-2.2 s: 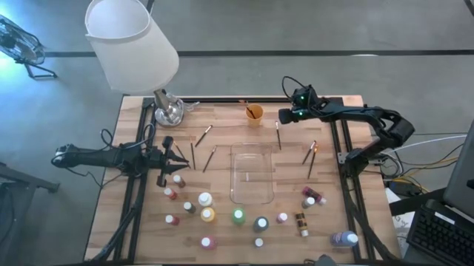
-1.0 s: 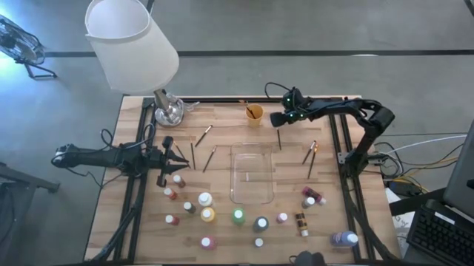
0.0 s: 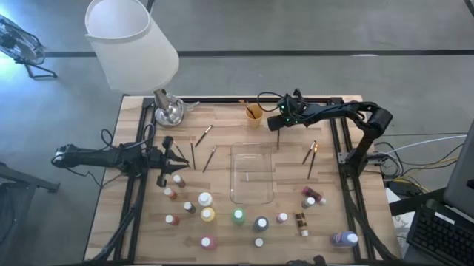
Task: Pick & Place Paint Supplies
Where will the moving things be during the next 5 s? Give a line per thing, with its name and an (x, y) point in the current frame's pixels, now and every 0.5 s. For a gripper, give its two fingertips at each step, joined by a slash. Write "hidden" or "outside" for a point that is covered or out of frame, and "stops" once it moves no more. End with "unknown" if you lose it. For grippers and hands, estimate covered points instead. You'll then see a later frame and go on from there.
black paintbrush with silver ferrule: (278, 135) (287, 133) (287, 124) (277, 109) (258, 101) (253, 102) (253, 106) (253, 108) stops
robot's right gripper: (277, 122)/(280, 121) (279, 123)/(279, 123) (277, 111)/(277, 111) (263, 94)/(263, 94) (245, 87)/(245, 87) (250, 92)/(250, 92) (246, 96)/(246, 96) (246, 97)/(246, 97) (247, 98)/(247, 98) (247, 99)/(247, 99) (248, 93)/(252, 88)

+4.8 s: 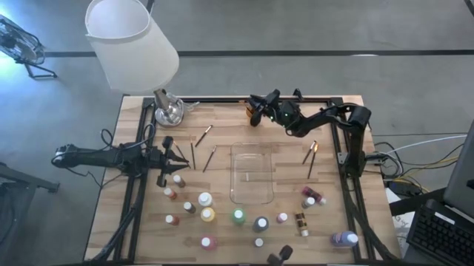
dark-bristled paintbrush: (309, 152) (309, 152) (309, 152) (309, 152) (309, 152) (309, 152) (309, 152) (309, 152) (309, 152) (301, 147) (292, 142)
robot's right gripper: (247, 98)/(249, 96) (256, 81)/(262, 75) (282, 91)/(286, 87) (309, 121)/(316, 118) (318, 137)/(327, 135) (314, 138)/(321, 138) (312, 140)/(319, 140) (312, 142)/(320, 142) (312, 142)/(315, 142) (311, 142)/(311, 142) (287, 132)/(287, 132)

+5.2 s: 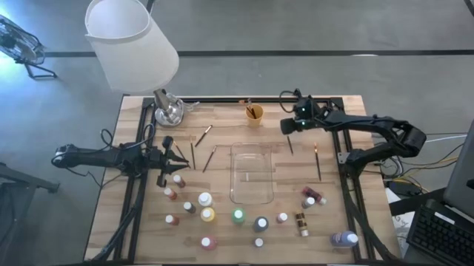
dark-bristled paintbrush: (289, 140) (284, 120) (279, 101) (274, 89) (271, 89) (264, 95) (257, 103) (254, 108) (253, 111) stops
robot's right gripper: (283, 126)/(283, 126) (275, 105)/(275, 105) (271, 87)/(271, 87) (269, 74)/(269, 74) (269, 75)/(269, 75) (265, 86)/(265, 86) (255, 93)/(256, 93) (253, 98)/(253, 98) (253, 102)/(253, 102) (252, 104)/(252, 104) (250, 103)/(253, 98)

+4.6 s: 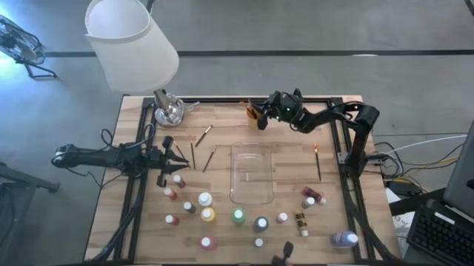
paintbrush with gold ferrule: (318, 162) (318, 162) (318, 162) (318, 162) (318, 162) (318, 162) (318, 162) (317, 162) (314, 158) (302, 143) (285, 122)
robot's right gripper: (251, 105)/(251, 104) (252, 102)/(255, 97) (281, 106)/(285, 102) (306, 131)/(312, 129) (313, 144)/(321, 142) (312, 145)/(318, 143) (312, 145)/(316, 144) (313, 145)/(314, 145) (313, 145)/(313, 144) (297, 126)/(297, 126) (279, 102)/(279, 102)

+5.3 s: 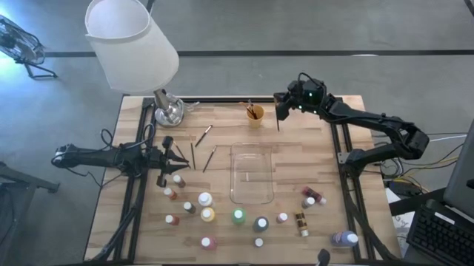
paintbrush with gold ferrule: (276, 112) (270, 95) (255, 98) (255, 103) (255, 108) (255, 110) (255, 112) stops
robot's right gripper: (273, 95)/(273, 95) (269, 77)/(269, 77) (254, 82)/(254, 82) (257, 89)/(257, 89) (256, 94)/(256, 94) (253, 98)/(253, 98) (252, 101)/(253, 101) (252, 103)/(253, 102) (253, 97)/(256, 91) (257, 88)/(261, 81) (280, 105)/(282, 100)

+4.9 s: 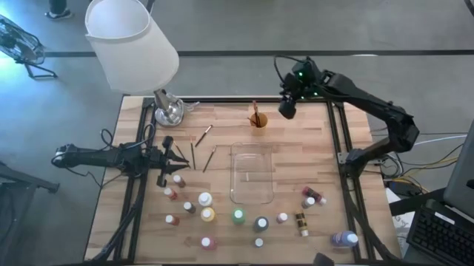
robot's right gripper: (276, 101)/(279, 96) (286, 116)/(288, 110) (297, 124)/(301, 117) (303, 139)/(305, 135) (303, 137)/(304, 136) (304, 160)/(304, 159) (316, 178)/(316, 178) (323, 199)/(325, 196) (319, 205)/(323, 198) (308, 204)/(312, 195) (308, 203)/(311, 195)

